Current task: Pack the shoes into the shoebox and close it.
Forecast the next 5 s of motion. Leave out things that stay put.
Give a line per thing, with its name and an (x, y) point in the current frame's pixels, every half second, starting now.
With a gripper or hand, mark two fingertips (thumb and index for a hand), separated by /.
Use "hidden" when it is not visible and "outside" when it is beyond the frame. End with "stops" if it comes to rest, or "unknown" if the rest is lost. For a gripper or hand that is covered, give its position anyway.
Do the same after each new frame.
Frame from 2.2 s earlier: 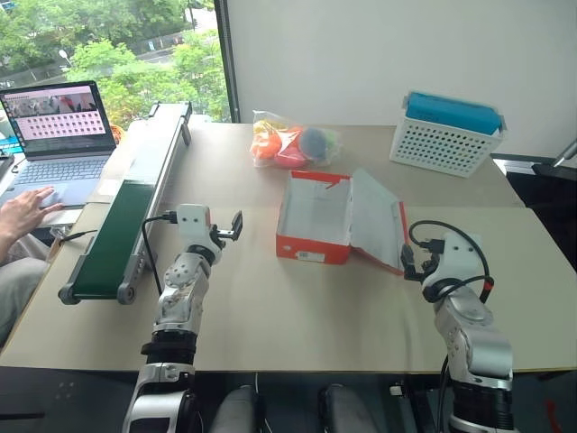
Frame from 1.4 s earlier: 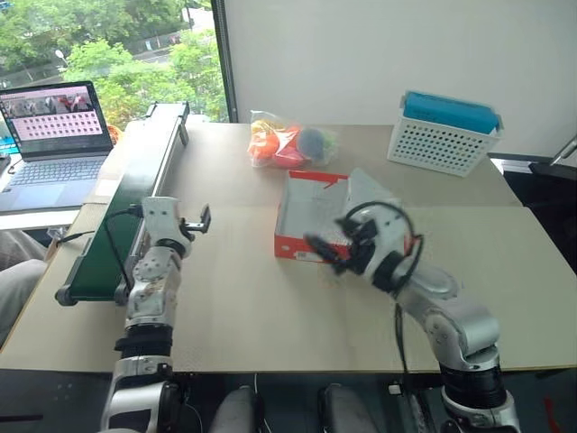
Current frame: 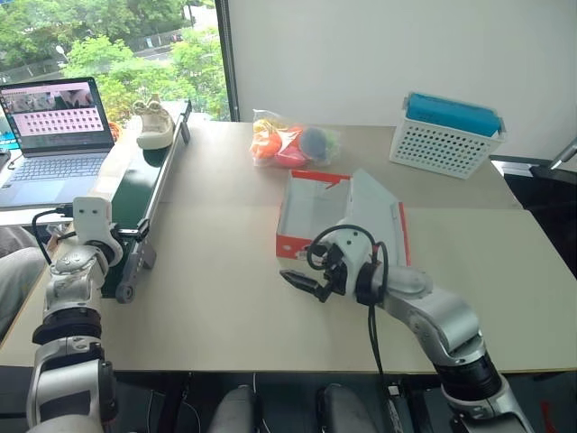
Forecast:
cream clog shoe: (155, 124) (143, 147) (131, 175) (128, 193) (134, 197) (137, 197) (205, 187) (285, 188) (300, 195) (305, 192) (307, 192)
left gripper: (147, 219)/(97, 219) (141, 209)/(93, 210) (131, 196)/(85, 198) (128, 198)/(96, 197) (123, 204)/(109, 201) (125, 203)/(113, 200) (189, 190)/(180, 191) (267, 189)/(261, 192) (284, 197)/(277, 199) (290, 194)/(283, 196) (291, 193)/(285, 196)
right gripper: (279, 272)/(306, 249) (286, 270)/(311, 248) (288, 268)/(313, 248) (291, 264)/(318, 244) (295, 260)/(323, 241) (299, 258)/(327, 241) (302, 225)/(322, 217) (306, 193)/(317, 193) (313, 186)/(322, 189) (306, 173)/(316, 179) (315, 157)/(323, 166)

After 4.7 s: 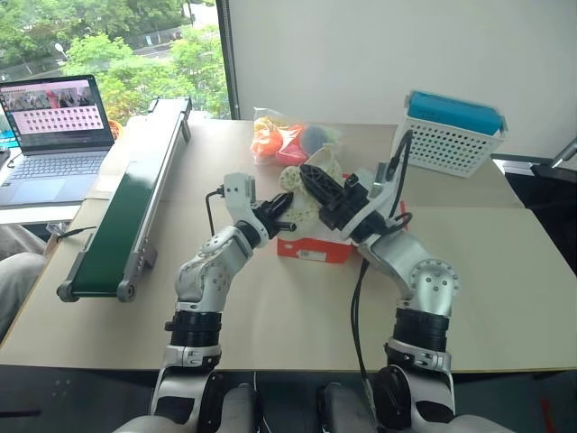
cream clog shoe: (308, 192) (307, 192) (309, 192) (319, 186) (335, 175) (351, 165) (346, 204) (347, 211) (339, 214) (330, 218) (330, 218)
red shoebox with hinged lid: (337, 218) (337, 218) (337, 218) (337, 218) (337, 218) (337, 218) (345, 215) (355, 213) (350, 215) (340, 218) (338, 218)
left gripper: (293, 193)/(287, 196) (289, 193)/(283, 196) (292, 195)/(286, 197) (297, 198)/(288, 198) (301, 202)/(290, 198) (306, 206)/(291, 198) (292, 228)/(284, 213) (294, 245)/(287, 229) (293, 236)/(284, 220) (263, 205)/(245, 195) (177, 207)/(132, 207)
right gripper: (300, 166)/(310, 173) (325, 152)/(332, 161) (314, 193)/(322, 197) (319, 195)/(327, 200) (333, 186)/(340, 193) (347, 178)/(352, 185) (348, 214)/(355, 211) (349, 219)/(356, 208) (331, 210)/(341, 203) (317, 203)/(334, 193) (300, 254)/(329, 234)

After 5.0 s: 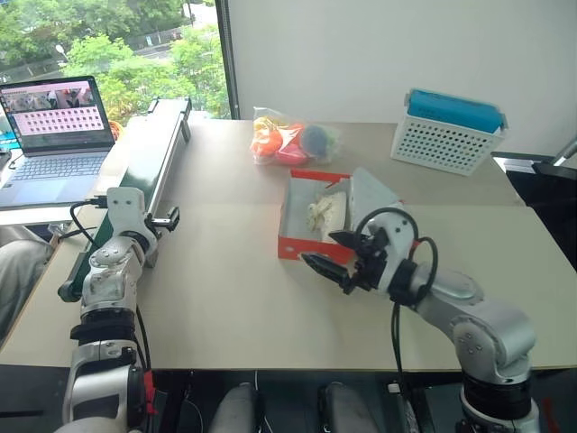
cream clog shoe: hidden (149, 90) (157, 115) (147, 137) (136, 163) (124, 191) (127, 189) (268, 172) (281, 177) (294, 181) (297, 182)
left gripper: (177, 207)/(132, 207) (163, 203)/(115, 204) (160, 205)/(112, 205) (160, 205)/(112, 205) (149, 207)/(101, 206) (141, 212)/(96, 207) (148, 204)/(115, 197) (278, 191)/(253, 190) (290, 197)/(264, 194) (302, 204)/(275, 198) (304, 204)/(277, 198)
right gripper: (300, 254)/(329, 234) (288, 260)/(314, 236) (278, 274)/(300, 243) (276, 272)/(298, 242) (279, 273)/(301, 244) (279, 270)/(301, 242) (284, 253)/(308, 226) (297, 174)/(305, 177) (309, 175)/(316, 180) (320, 177)/(327, 183) (317, 173)/(324, 180)
human hand on the left: outside (136, 83)/(139, 67) (127, 100)/(135, 89) (9, 238)/(15, 250) (18, 234)/(20, 242) (19, 232)/(21, 240) (28, 226)/(30, 235) (21, 228)/(23, 235) (18, 231)/(21, 238) (16, 233)/(18, 241) (33, 243)/(36, 253)

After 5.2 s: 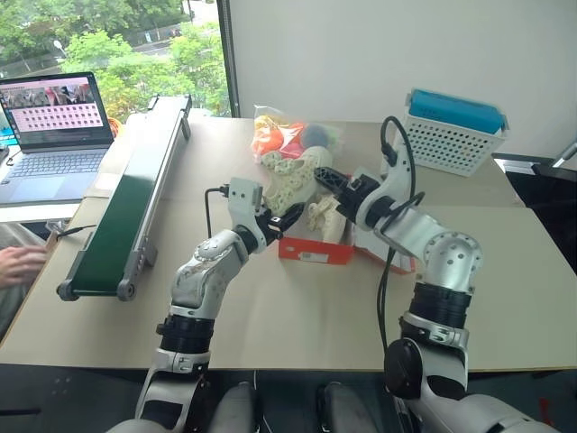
cream clog shoe: (297, 181) (300, 181) (304, 181) (314, 179) (334, 179) (332, 183) (307, 201) (307, 223) (306, 233) stops
left gripper: (304, 203)/(277, 198) (307, 203)/(279, 197) (313, 204)/(281, 196) (319, 209)/(286, 198) (319, 219)/(290, 200) (309, 232)/(284, 207) (303, 238)/(279, 212) (300, 240)/(275, 215) (302, 241)/(276, 216) (307, 241)/(281, 215) (310, 240)/(285, 214)
right gripper: (315, 170)/(321, 179) (315, 173)/(321, 180) (315, 176)/(321, 184) (320, 178)/(325, 185) (342, 175)/(347, 180) (340, 177)/(345, 177) (310, 193)/(314, 193) (308, 218)/(311, 217) (303, 230)/(309, 224) (302, 204)/(309, 200) (357, 232)/(365, 230)
human hand on the left: (42, 248)/(46, 259) outside outside outside (66, 228)/(68, 234) (59, 233)/(62, 238) (55, 230)/(58, 238) (57, 229)/(60, 238) (54, 233)/(58, 241) stops

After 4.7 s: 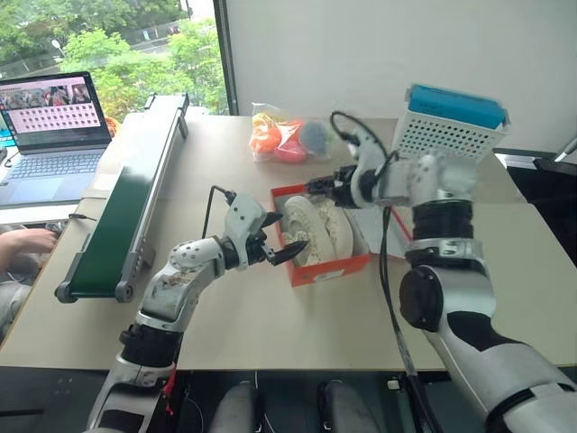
red shoebox with hinged lid: (338, 227) (336, 228) (341, 229) (339, 229) (334, 227) (335, 218) (324, 213) (315, 227) (308, 231) (310, 231) (315, 231)
left gripper: (308, 242)/(283, 215) (310, 239)/(286, 213) (312, 238)/(289, 210) (313, 236)/(290, 208) (314, 234)/(291, 206) (308, 229)/(285, 201) (288, 214)/(262, 188) (267, 225)/(241, 200) (274, 236)/(250, 208) (261, 232)/(231, 212) (242, 226)/(205, 216)
right gripper: (305, 187)/(312, 183) (392, 261)/(400, 261) (415, 284)/(423, 285) (399, 274)/(406, 276) (394, 261)/(401, 263) (399, 233)/(409, 228) (371, 186)/(383, 182) (312, 203)/(322, 200) (294, 218)/(302, 214) (345, 225)/(353, 222) (411, 231)/(420, 228)
human hand on the left: (53, 233)/(57, 240) (53, 237)/(57, 244) (60, 233)/(64, 240) (58, 235)/(61, 242) (48, 242)/(51, 248) (46, 243)/(49, 249) (51, 238)/(55, 246) (54, 236)/(57, 243) (49, 240)/(53, 248) (52, 239)/(55, 246) (56, 235)/(60, 243)
human hand on the right: outside outside (30, 337)/(2, 329) (68, 315)/(14, 321) (93, 276)/(27, 284) (94, 253)/(32, 253) outside outside outside outside outside

